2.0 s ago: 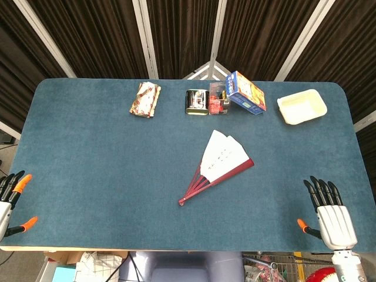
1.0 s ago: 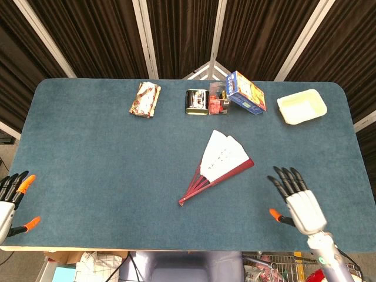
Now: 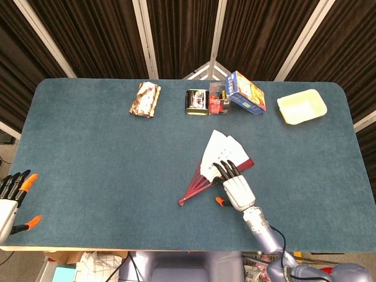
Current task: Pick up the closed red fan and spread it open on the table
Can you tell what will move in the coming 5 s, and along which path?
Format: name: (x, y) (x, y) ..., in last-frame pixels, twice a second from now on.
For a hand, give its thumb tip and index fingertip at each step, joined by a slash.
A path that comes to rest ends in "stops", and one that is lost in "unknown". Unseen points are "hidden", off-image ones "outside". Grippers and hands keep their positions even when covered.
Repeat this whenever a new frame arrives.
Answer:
red and white folding fan: (219, 164) (219, 164) (219, 166) (219, 167) (213, 168) (212, 160) (202, 156) (186, 161) (177, 159) (172, 158) (171, 158)
left robot hand: (41, 216)/(37, 174) (41, 215)/(37, 173) (42, 215)/(38, 173) (42, 215)/(39, 173) (42, 213)/(37, 171) (48, 195)/(45, 152) (74, 162)/(77, 118) (103, 153)/(112, 113) (131, 156)/(142, 124) (150, 159)/(158, 135) (156, 157)/(161, 142)
right robot hand: (216, 198)/(213, 183) (207, 197)/(204, 182) (204, 194)/(204, 187) (200, 193)/(201, 186) (199, 180)/(202, 174) (201, 156)/(208, 153) (192, 151)/(200, 149) (178, 154)/(185, 152) (168, 153)/(176, 151) (163, 153)/(171, 151) (165, 152)/(173, 150)

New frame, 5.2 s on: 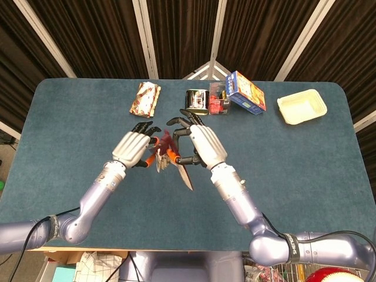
red and white folding fan: (172, 157) (179, 148) (191, 144) (197, 150) (201, 146) (204, 145) (203, 150) (196, 150) (189, 149) (188, 153) (188, 155)
left robot hand: (155, 155)/(158, 143) (133, 143)/(135, 137) (116, 135)/(117, 129) (119, 138)/(119, 133) (125, 135)/(125, 130) (128, 139)/(129, 133) (126, 145)/(127, 140) (120, 158)/(126, 142) (112, 171)/(122, 143) (94, 178)/(102, 143) (67, 191)/(70, 147)
right robot hand: (168, 151)/(176, 149) (198, 147)/(204, 143) (218, 146)/(225, 143) (229, 156)/(237, 153) (234, 152)/(241, 149) (239, 154)/(246, 151) (242, 166)/(248, 162) (241, 182)/(238, 165) (242, 198)/(230, 168) (251, 210)/(237, 180) (271, 206)/(265, 173)

